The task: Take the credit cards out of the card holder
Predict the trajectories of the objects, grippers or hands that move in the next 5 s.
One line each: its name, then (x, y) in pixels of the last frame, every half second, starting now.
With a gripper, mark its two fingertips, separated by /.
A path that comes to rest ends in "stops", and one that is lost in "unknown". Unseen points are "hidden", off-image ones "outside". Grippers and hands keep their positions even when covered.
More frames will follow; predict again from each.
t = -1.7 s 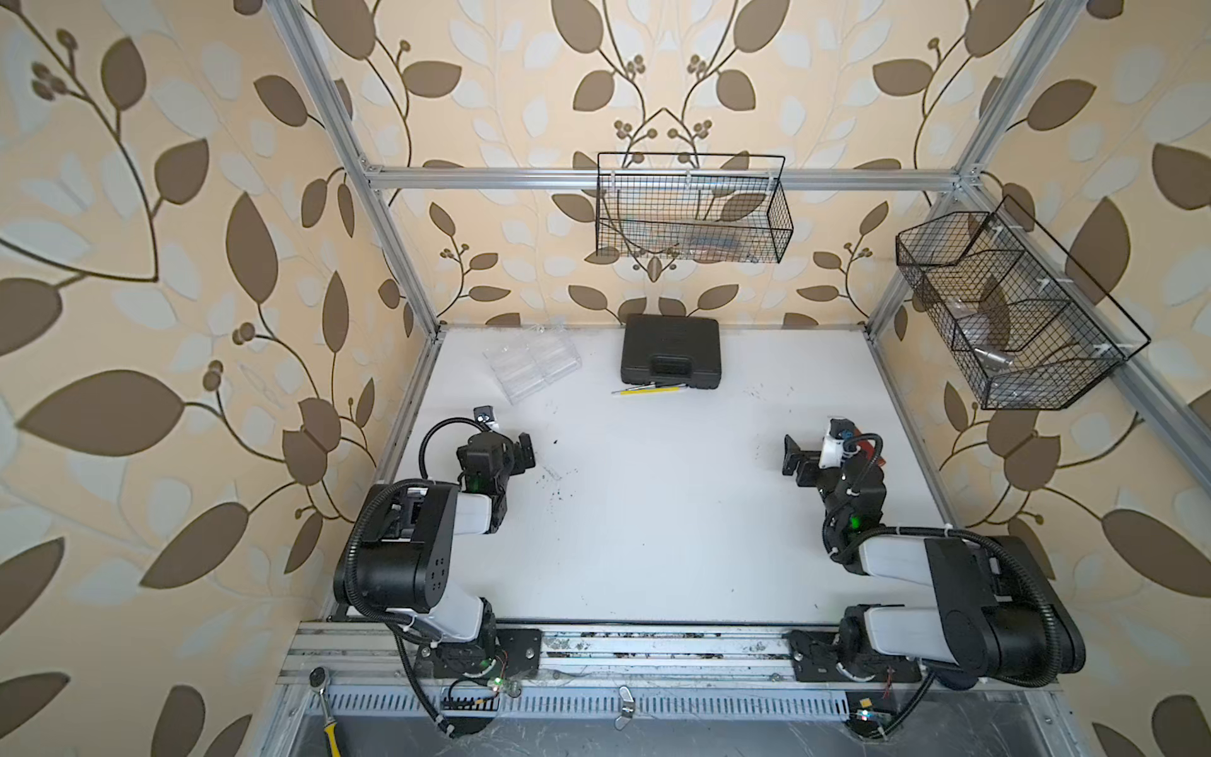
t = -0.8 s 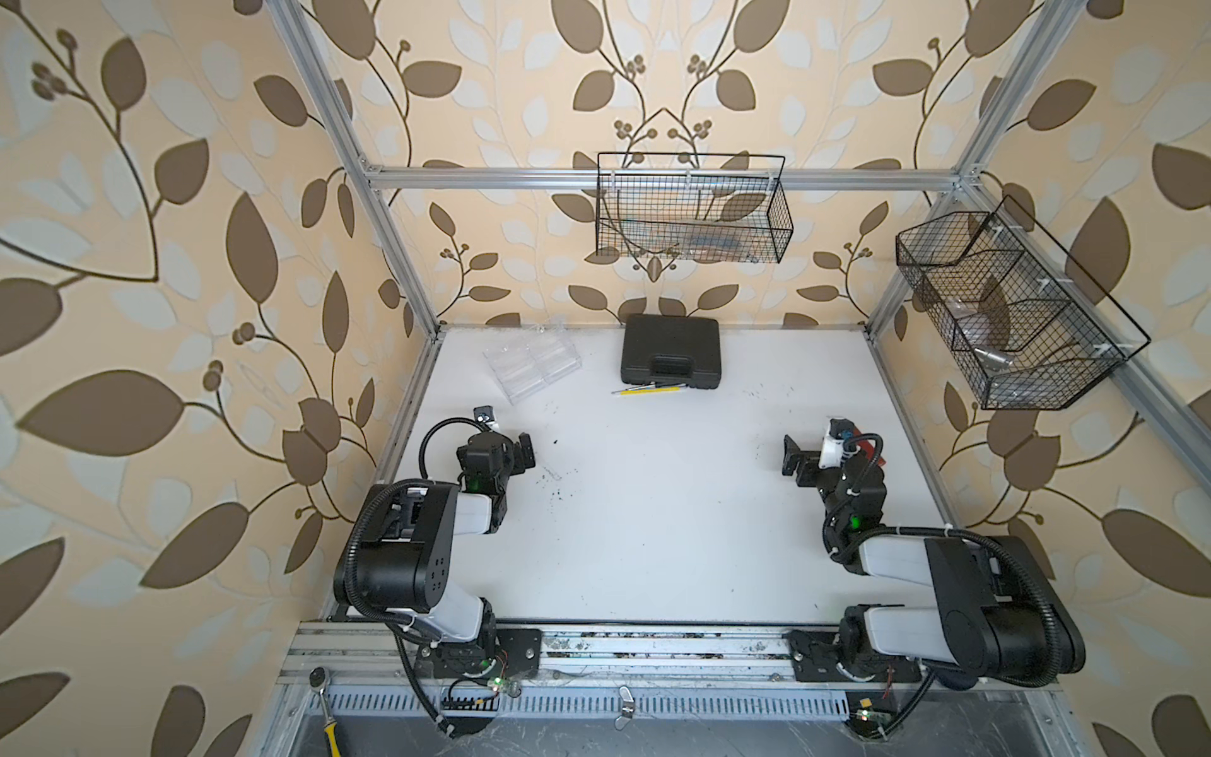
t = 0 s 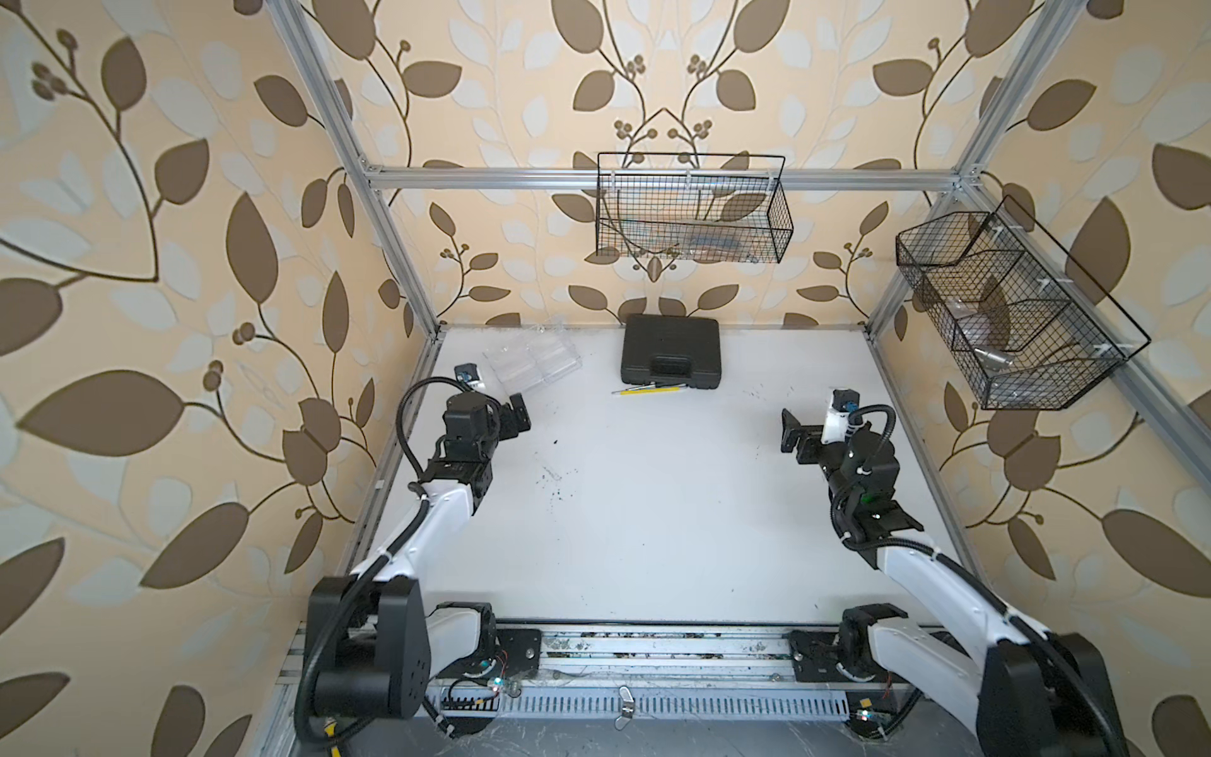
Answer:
red card holder: hidden hidden hidden hidden hidden (855, 452) (852, 451) (847, 444) (808, 437) (749, 428) (705, 421)
robot's left gripper: (474, 407)/(520, 397) (453, 401)/(501, 378) (456, 406)/(504, 380) (467, 412)/(507, 391) (485, 398)/(516, 384) (501, 394)/(531, 382) (527, 389)/(558, 376) (563, 380)/(596, 369) (636, 377)/(666, 364) (667, 389)/(698, 389) (674, 422)/(699, 433)
robot's right gripper: (785, 412)/(836, 410) (782, 414)/(833, 410) (765, 415)/(812, 410) (752, 426)/(796, 423) (741, 421)/(784, 420) (834, 447)/(874, 477) (857, 458)/(880, 486) (866, 445)/(872, 453) (839, 438)/(840, 439) (747, 417)/(748, 417) (713, 420)/(714, 418)

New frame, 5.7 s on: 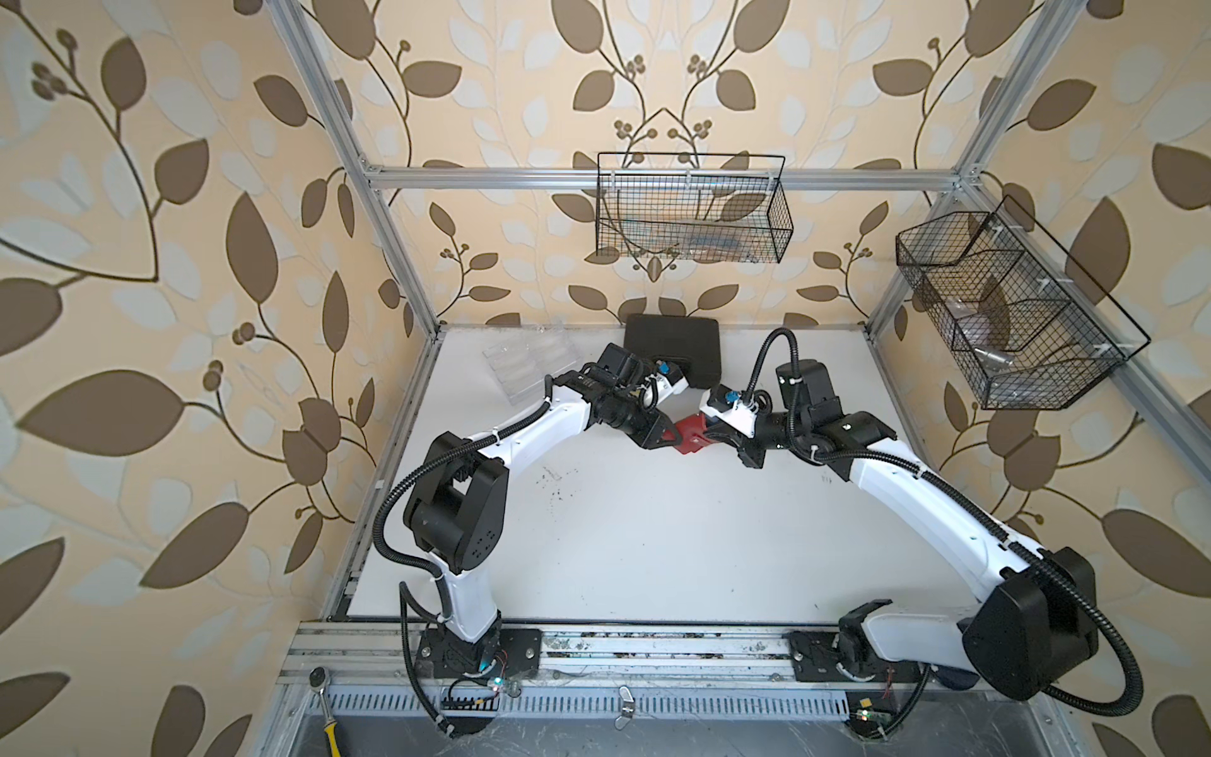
red card holder: (691, 433) (701, 405) (705, 387) (706, 385) (711, 395) (716, 407) (719, 419) (723, 431) (716, 452) (706, 465) (711, 472)
robot's left gripper: (678, 438)/(683, 442) (685, 430)/(688, 432) (687, 393)/(691, 393) (700, 413)/(704, 413) (704, 417)/(708, 417) (709, 424)/(713, 425) (713, 434)/(717, 434) (710, 449)/(713, 449) (697, 458)/(717, 456) (675, 442)/(703, 437) (654, 448)/(684, 442)
robot's right gripper: (704, 434)/(704, 432) (700, 426)/(715, 399) (733, 393)/(756, 400) (708, 400)/(726, 411) (713, 407)/(727, 414) (720, 412)/(729, 416) (744, 423)/(746, 424) (750, 437)/(751, 437) (744, 449)/(745, 449) (721, 455)/(722, 456) (728, 456)/(730, 456)

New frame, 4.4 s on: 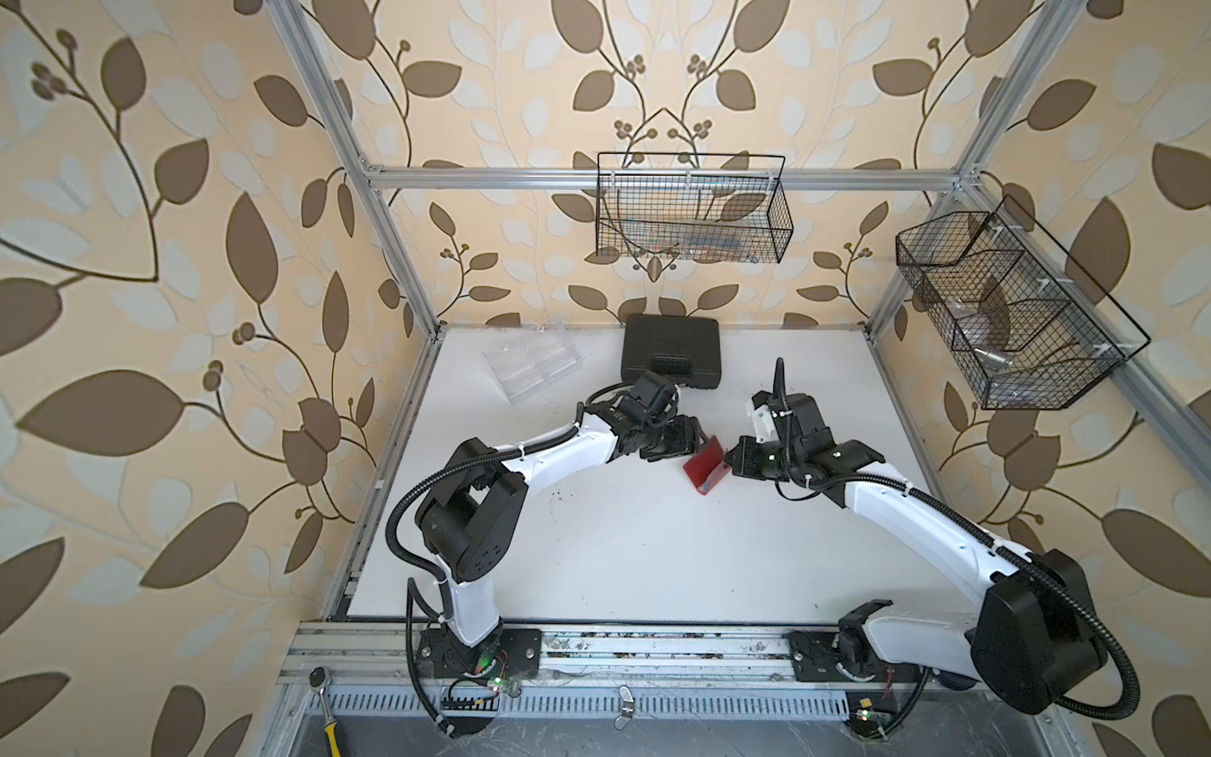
red card holder: (706, 464) (708, 471) (725, 475) (742, 478) (749, 479) (748, 479) (747, 479) (747, 479) (747, 479) (734, 436) (719, 391)
robot's left gripper: (680, 448)/(708, 443) (655, 448)/(685, 442) (656, 445)/(685, 439) (668, 453)/(696, 448) (669, 452)/(696, 447) (670, 443)/(699, 438) (670, 434)/(700, 429) (667, 432)/(697, 426) (663, 441)/(692, 435) (658, 443)/(687, 437) (655, 417)/(689, 426)
robot's right gripper: (725, 458)/(726, 458) (719, 454)/(721, 454) (769, 474)/(771, 474) (795, 482)/(797, 483) (797, 476)/(820, 480) (808, 432)/(844, 446) (764, 430)/(798, 441) (764, 468)/(785, 476) (762, 486)/(774, 491) (752, 466)/(753, 466) (735, 396)/(735, 396)

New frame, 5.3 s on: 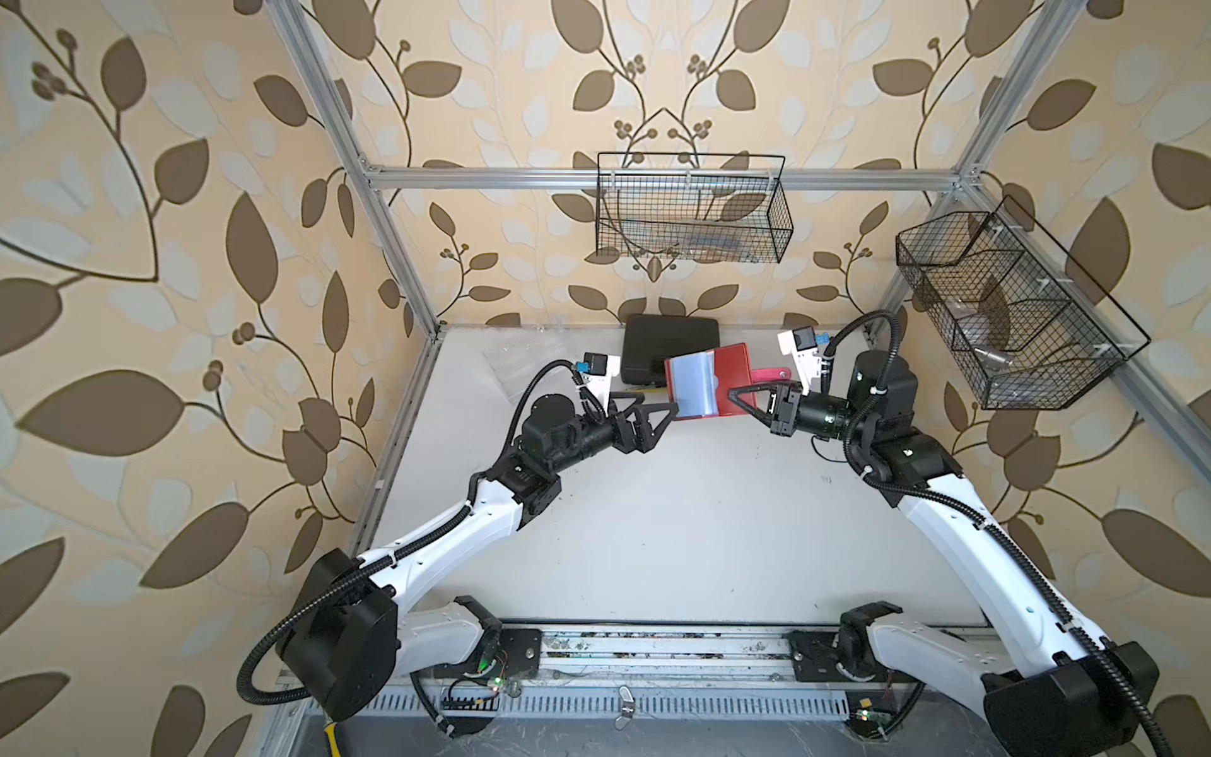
red card holder: (711, 382) (710, 382) (708, 380) (708, 385) (703, 390) (687, 424) (671, 486) (683, 494) stops
robot's left gripper: (644, 395)/(675, 406) (658, 394)/(673, 400) (664, 387)/(672, 390) (666, 389)/(666, 389) (664, 389)/(670, 391) (618, 410)/(638, 407) (588, 452)/(618, 447) (604, 475)/(637, 467) (608, 493)/(635, 474) (627, 510)/(648, 490) (651, 505)/(664, 490)
robot's right gripper: (729, 393)/(730, 393) (725, 394)/(726, 394) (724, 392)/(724, 392) (723, 394)/(723, 394) (722, 399)/(722, 399) (687, 419)/(687, 419) (682, 486)/(683, 487) (714, 490)/(736, 497) (699, 478)/(706, 478) (696, 492)/(699, 492) (698, 492)/(699, 492)

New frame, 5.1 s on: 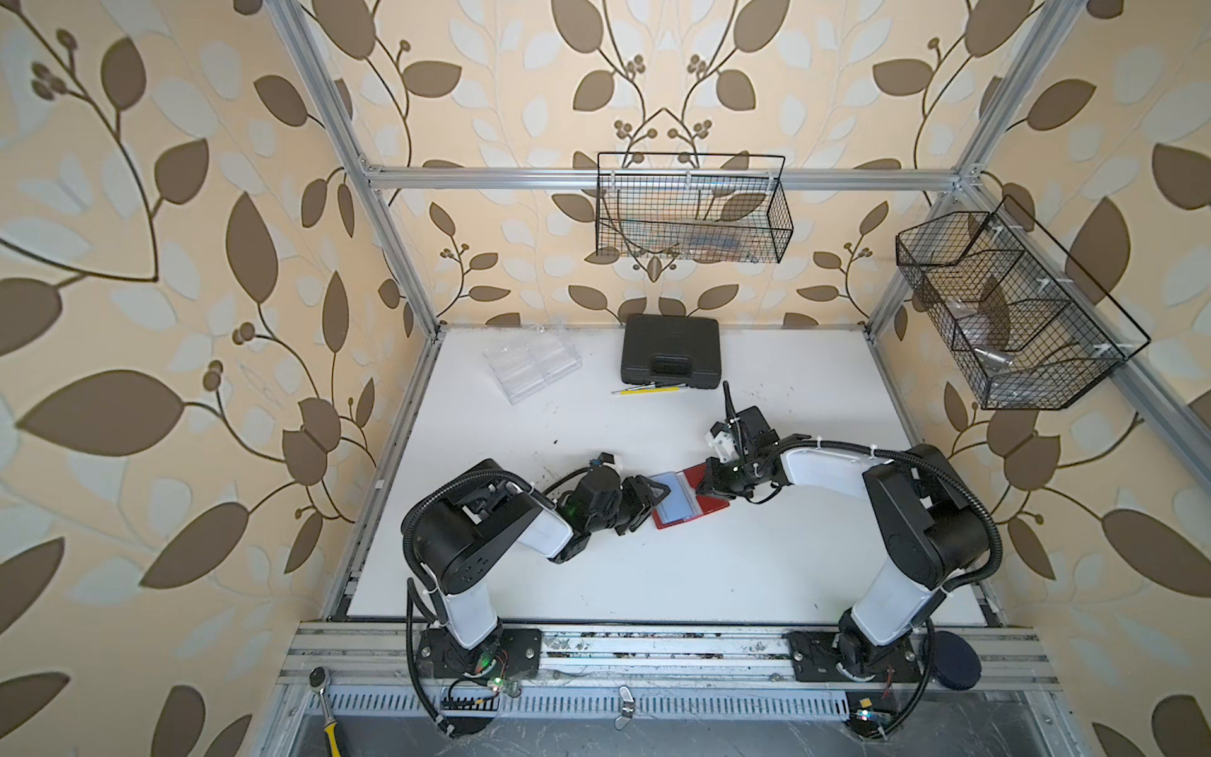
robot's right gripper: (698, 492)/(699, 492) (698, 492)/(699, 492) (698, 492)/(699, 492) (698, 492)/(699, 492) (702, 481)/(728, 486) (675, 489)/(717, 482) (671, 510)/(713, 498) (673, 511)/(713, 500) (681, 503)/(713, 497) (683, 501)/(712, 497) (691, 492)/(731, 488)

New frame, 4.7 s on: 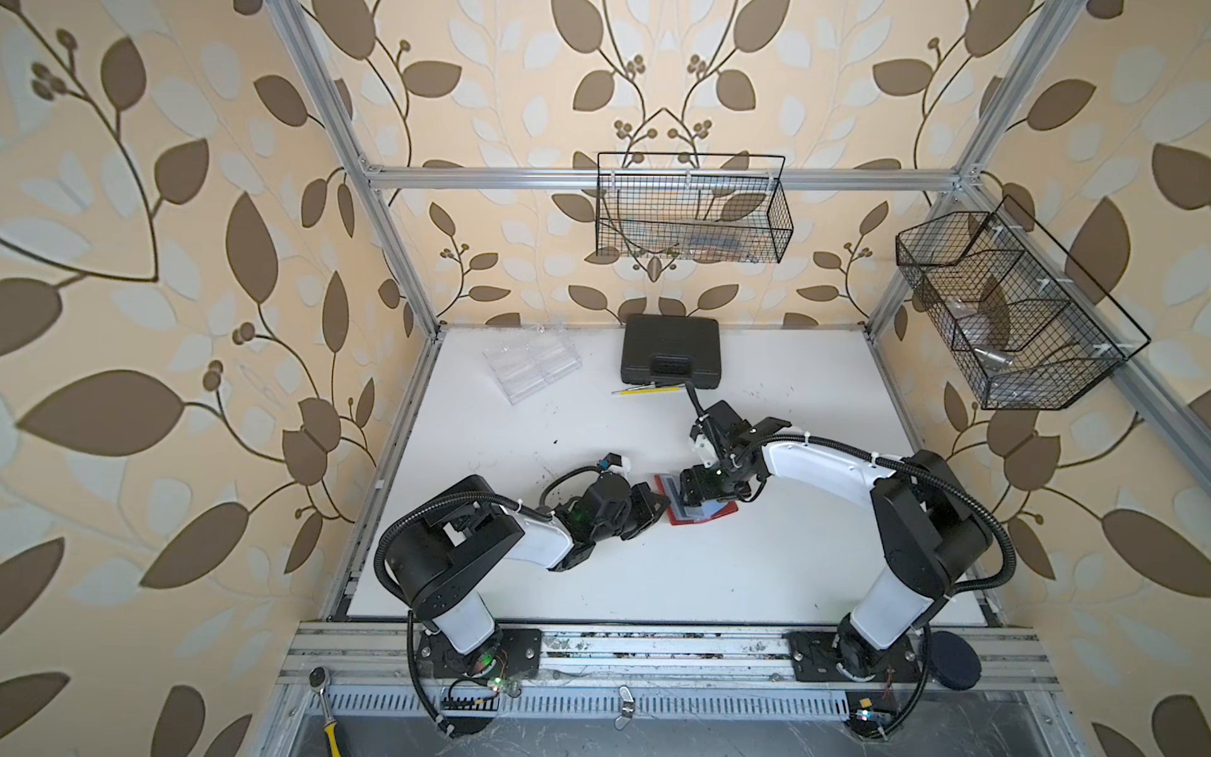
robot's left gripper: (668, 502)/(668, 502) (668, 504)/(668, 504) (666, 506)/(667, 506) (638, 501)/(656, 489) (691, 494)/(701, 490) (685, 507)/(690, 504) stops
robot's right gripper: (683, 501)/(716, 496) (698, 481)/(739, 480) (704, 487)/(734, 488) (715, 485)/(723, 486) (717, 495)/(721, 495) stops

